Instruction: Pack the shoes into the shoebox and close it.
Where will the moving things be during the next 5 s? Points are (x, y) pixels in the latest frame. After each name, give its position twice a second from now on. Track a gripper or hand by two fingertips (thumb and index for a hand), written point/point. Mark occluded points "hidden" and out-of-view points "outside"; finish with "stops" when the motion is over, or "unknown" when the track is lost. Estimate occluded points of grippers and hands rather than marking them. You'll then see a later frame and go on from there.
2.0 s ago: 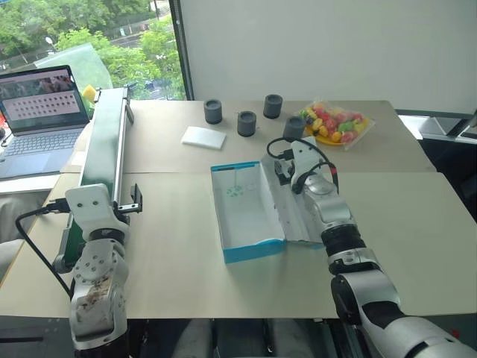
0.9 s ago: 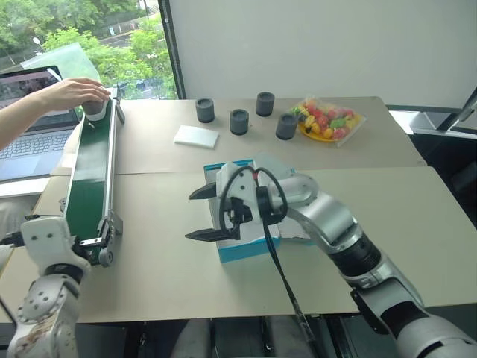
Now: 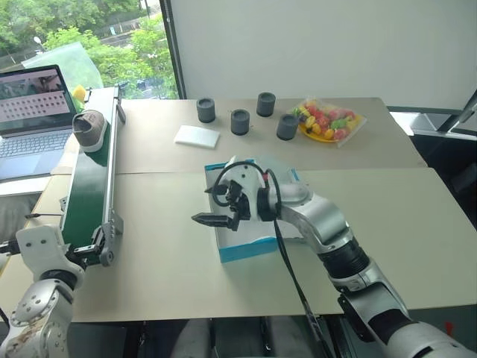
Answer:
grey sneaker with white sole: (90, 131) (86, 150) (83, 171) (78, 199) (77, 211) (116, 184) (185, 144) (203, 138) (208, 134) (234, 139) (245, 193)
left gripper: (51, 229)/(100, 226) (45, 229)/(93, 227) (45, 233)/(94, 231) (51, 232)/(98, 231) (57, 229)/(96, 229) (100, 204)/(131, 204) (169, 170)/(197, 171) (183, 170)/(215, 176) (185, 172)/(221, 184) (176, 196)/(206, 222) (168, 203)/(189, 236)
right gripper: (204, 191)/(191, 218) (206, 190)/(192, 216) (206, 189)/(191, 214) (207, 186)/(191, 210) (209, 181)/(192, 205) (204, 166)/(186, 173) (196, 150)/(181, 131) (199, 149)/(188, 135) (205, 149)/(198, 141) (230, 150)/(224, 145) (241, 198)/(235, 193)

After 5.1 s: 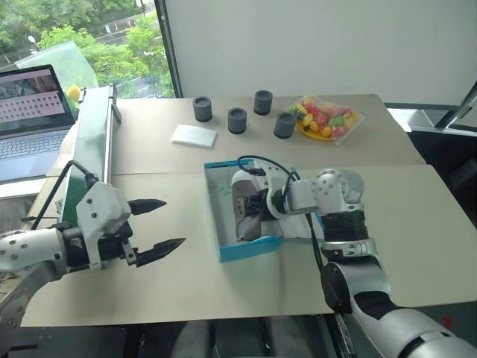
grey sneaker with white sole: hidden hidden hidden hidden (93, 100) (91, 115) (88, 133) (85, 156) (81, 180) (77, 206) (71, 207)
left gripper: (167, 203)/(186, 238) (172, 205)/(191, 240) (171, 203)/(190, 239) (110, 195)/(151, 206) (60, 219)/(111, 217) (52, 216)/(106, 214) (45, 216)/(100, 212) (42, 222)/(95, 217) (45, 226)/(95, 223) (49, 231)/(97, 230) (56, 223)/(94, 222)
right gripper: (242, 210)/(236, 204) (242, 212)/(236, 206) (232, 184)/(226, 179) (220, 165)/(205, 180) (205, 195)/(195, 221) (207, 195)/(195, 225) (210, 195)/(200, 228) (211, 197)/(202, 231) (211, 197)/(202, 230) (209, 196)/(200, 229) (212, 191)/(202, 222)
human hand: outside outside outside (36, 123)/(49, 126) (55, 106)/(71, 114) (8, 149)/(20, 159) (12, 172)/(22, 181) (15, 172)/(25, 180) (19, 172)/(30, 180) (22, 173)/(33, 180) (14, 173)/(23, 178)

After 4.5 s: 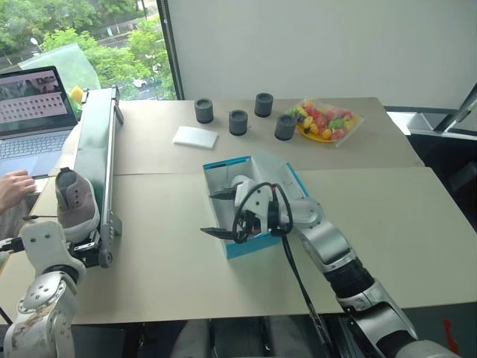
grey sneaker with white sole: (77, 206) (71, 207) (65, 208) (75, 204) (66, 211) (118, 178) (172, 145) (182, 149) (183, 152) (190, 156) (188, 151)
left gripper: (49, 231)/(97, 230) (56, 223)/(94, 222) (62, 216)/(91, 214) (75, 210)/(100, 209) (68, 213)/(93, 212) (119, 190)/(141, 190) (172, 168)/(192, 169) (182, 170)/(202, 171) (183, 173)/(203, 175) (189, 177)/(208, 180) (189, 178)/(208, 181)
right gripper: (209, 196)/(200, 229) (212, 191)/(202, 222) (216, 186)/(203, 216) (216, 178)/(202, 207) (216, 175)/(201, 204) (212, 165)/(196, 173) (208, 156)/(192, 144) (206, 161)/(193, 141) (202, 159)/(188, 139) (199, 156)/(184, 138) (195, 162)/(183, 155)
human hand: (22, 173)/(33, 180) (14, 173)/(23, 178) (6, 174)/(14, 177) (13, 169)/(23, 177) (34, 168)/(44, 175) (26, 167)/(36, 176) (14, 167)/(26, 178) (9, 169)/(20, 180) (8, 170)/(19, 181) (7, 172)/(19, 181) outside

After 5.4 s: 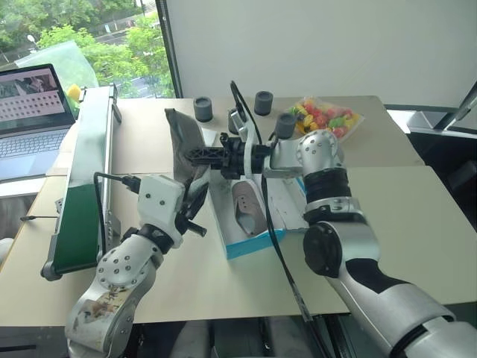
grey sneaker with white sole: (250, 207) (250, 207) (250, 207) (250, 207) (238, 204) (241, 201) stops
grey sneaker with white sole: (188, 151) (229, 124) (227, 186) (233, 206) (221, 202) (221, 204) (221, 201) stops
blue shoebox with hinged lid: (262, 204) (262, 204) (262, 204) (259, 204) (247, 199) (250, 196) (251, 194) (255, 193) (252, 193) (256, 194) (259, 192)
left gripper: (189, 177)/(209, 183) (186, 183)/(207, 194) (150, 217)/(165, 234) (156, 212)/(170, 230) (163, 210)/(177, 229) (165, 209)/(179, 227) (168, 210)/(181, 227) (172, 207)/(187, 223) (174, 204)/(189, 221) (175, 199)/(189, 217) (175, 194)/(189, 212)
right gripper: (194, 161)/(185, 155) (232, 129)/(227, 122) (229, 187)/(223, 182) (236, 207)/(230, 204) (222, 204)/(217, 201) (217, 210)/(211, 207) (218, 171)/(212, 167) (257, 166)/(251, 162) (287, 237)/(279, 242) (297, 229)/(293, 232) (302, 202)/(298, 205)

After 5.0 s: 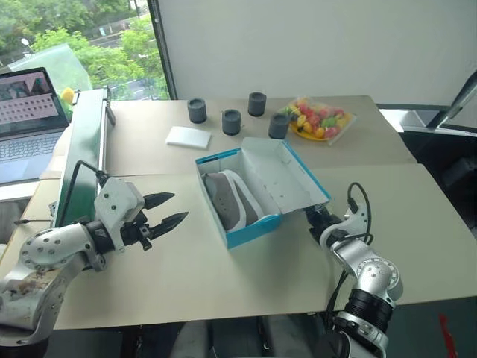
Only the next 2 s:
blue shoebox with hinged lid: (259, 192) (256, 181) (231, 196) stops
left gripper: (175, 194)/(189, 212) (174, 194)/(188, 212) (174, 195)/(187, 212) (174, 196)/(188, 213) (165, 197)/(183, 212)
right gripper: (302, 202)/(298, 205) (300, 183)/(295, 186) (233, 175)/(227, 171) (206, 183)/(203, 186) (206, 184)/(203, 187)

